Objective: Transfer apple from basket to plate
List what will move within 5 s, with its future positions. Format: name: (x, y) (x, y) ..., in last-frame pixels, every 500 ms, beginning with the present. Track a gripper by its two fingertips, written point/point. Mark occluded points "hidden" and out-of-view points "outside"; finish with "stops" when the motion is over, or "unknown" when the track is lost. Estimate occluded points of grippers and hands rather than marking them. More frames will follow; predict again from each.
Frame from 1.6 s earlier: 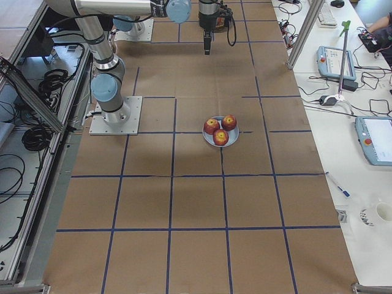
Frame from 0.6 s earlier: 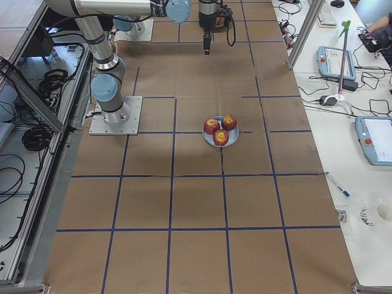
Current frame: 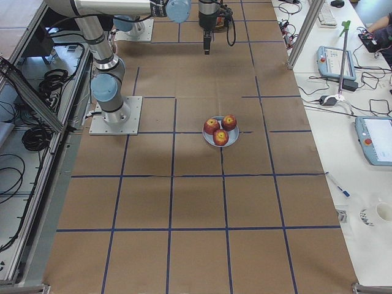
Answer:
robot's left gripper: outside outside outside outside/(206, 1) (209, 4)/(205, 11) (214, 5)/(208, 12) (217, 7)/(212, 14) (220, 12)/(215, 18) (219, 16)/(214, 23) (218, 19)/(214, 25) (218, 22)/(215, 25)

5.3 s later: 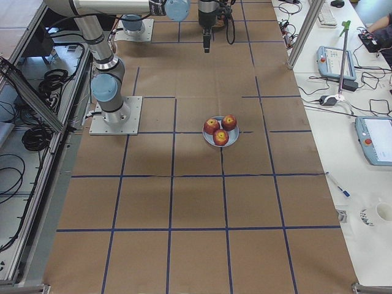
red-yellow apple: hidden hidden (224, 41) (219, 53) (217, 61) stops
robot's left gripper: (222, 18)/(220, 22) (224, 28)/(223, 34) (224, 51)/(222, 57) (219, 60)/(217, 66) (217, 61)/(215, 67) (217, 63)/(215, 69) (217, 64)/(216, 70) (218, 64)/(216, 70) (219, 57)/(217, 67) (216, 25)/(215, 34) outside/(203, 1)

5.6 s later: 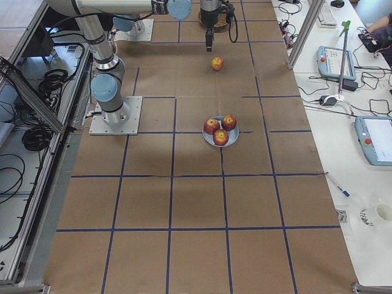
red-yellow apple: (217, 63) (217, 63) (217, 63) (217, 63) (217, 63) (217, 63) (220, 62) (225, 58) (231, 54) (230, 78) (228, 114)
robot's right gripper: (211, 39)/(210, 51) (221, 29)/(221, 40) (226, 33)/(226, 43) (226, 44)/(225, 54) (223, 55)/(223, 65) (218, 61)/(218, 70) (219, 63)/(219, 70) (225, 56)/(225, 62) (232, 54)/(233, 60) (235, 85)/(238, 93) (227, 112)/(230, 120)

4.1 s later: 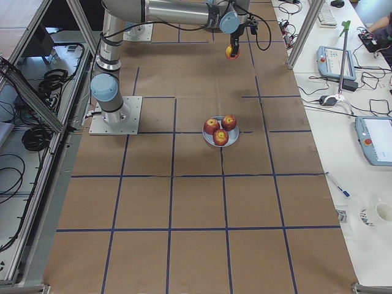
red-yellow apple: (232, 53) (230, 88) (227, 116) (225, 119) (223, 121) stops
robot's right gripper: (235, 59)/(236, 66) (233, 97)/(236, 105) (225, 114)/(228, 123) (223, 117)/(226, 125) (220, 120)/(222, 128) (220, 120)/(223, 129) (224, 112)/(229, 126) (223, 86)/(228, 100) (211, 52)/(214, 64) (204, 40)/(207, 52) (205, 42)/(208, 54)

